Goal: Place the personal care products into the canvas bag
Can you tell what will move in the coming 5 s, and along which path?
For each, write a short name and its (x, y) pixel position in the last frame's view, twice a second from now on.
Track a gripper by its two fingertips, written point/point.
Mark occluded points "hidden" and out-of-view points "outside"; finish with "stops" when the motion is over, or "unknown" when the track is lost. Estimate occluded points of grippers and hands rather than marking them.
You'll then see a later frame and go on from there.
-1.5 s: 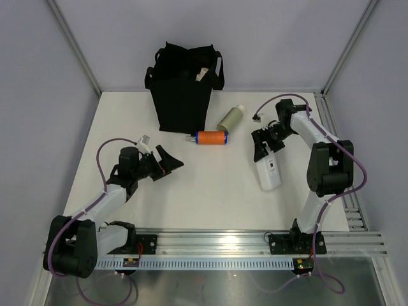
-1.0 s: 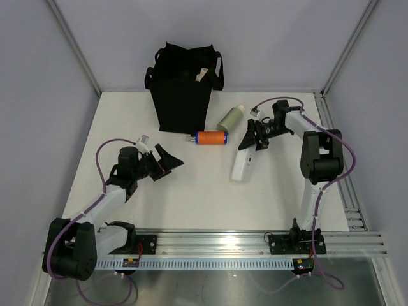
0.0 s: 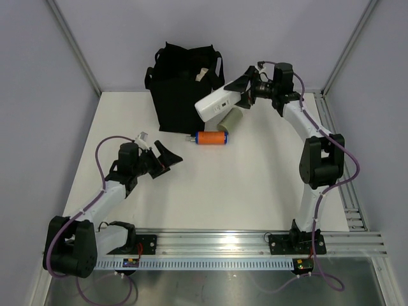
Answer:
white bottle: (219, 103) (209, 81) (199, 61) (201, 74) hidden hidden hidden hidden hidden hidden hidden
orange pump bottle: (210, 138) (210, 138) (210, 138) (210, 138) (210, 138) (210, 138) (211, 139) (213, 143) (218, 148) (217, 146) (210, 158)
robot's left gripper: (170, 167)/(182, 158) (170, 169)/(182, 159) (170, 170)/(183, 161) (172, 172)/(188, 167) (180, 149)/(197, 160) (200, 133)/(211, 149) (207, 131)/(215, 146) (204, 141)/(213, 153) (202, 156)/(213, 162) (211, 146)/(220, 150) (207, 161)/(216, 162)
robot's right gripper: (224, 88)/(227, 101) (204, 51)/(209, 65) (202, 52)/(210, 62) (193, 54)/(209, 51) (211, 91)/(219, 74) (253, 145)/(258, 131) (252, 153)/(257, 141) (254, 148)/(260, 137) stops

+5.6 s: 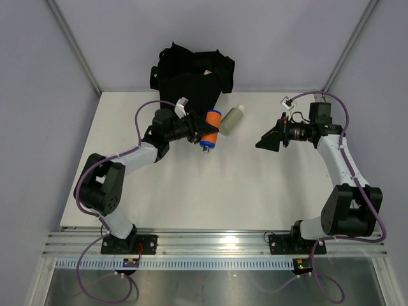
orange pump bottle: (210, 129) (203, 79) (200, 64) hidden hidden hidden hidden hidden hidden hidden hidden
pale green bottle: (231, 120) (231, 120) (231, 120) (231, 120) (231, 120) (231, 120) (231, 120) (237, 124) (247, 130) (247, 111) (247, 59)
robot's left gripper: (214, 134)/(218, 129) (209, 81)/(210, 72) (206, 66)/(203, 53) (204, 66)/(200, 48) (201, 56)/(195, 37) (191, 75)/(191, 58) (159, 126)/(174, 123) (152, 156)/(169, 150) stops
robot's right gripper: (256, 145)/(262, 138) (256, 144)/(262, 138) (256, 144)/(262, 138) (257, 144)/(263, 137) (257, 143)/(263, 137) (243, 125)/(257, 130) (226, 117)/(243, 125) (229, 126)/(238, 131) (242, 129)/(246, 138) (243, 111)/(242, 118) (241, 66)/(243, 69)

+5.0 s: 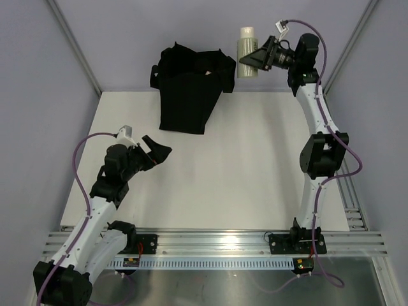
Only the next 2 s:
pale green bottle: (247, 54) (206, 42) (190, 53) hidden hidden
robot's left gripper: (155, 156)/(170, 148) (157, 157)/(171, 149) (157, 157)/(172, 150) (155, 159)/(171, 153) (147, 163)/(165, 158)
robot's right gripper: (239, 61)/(241, 63) (189, 55)/(200, 47) (183, 64)/(195, 56) (188, 61)/(204, 51) (257, 93)/(276, 89)

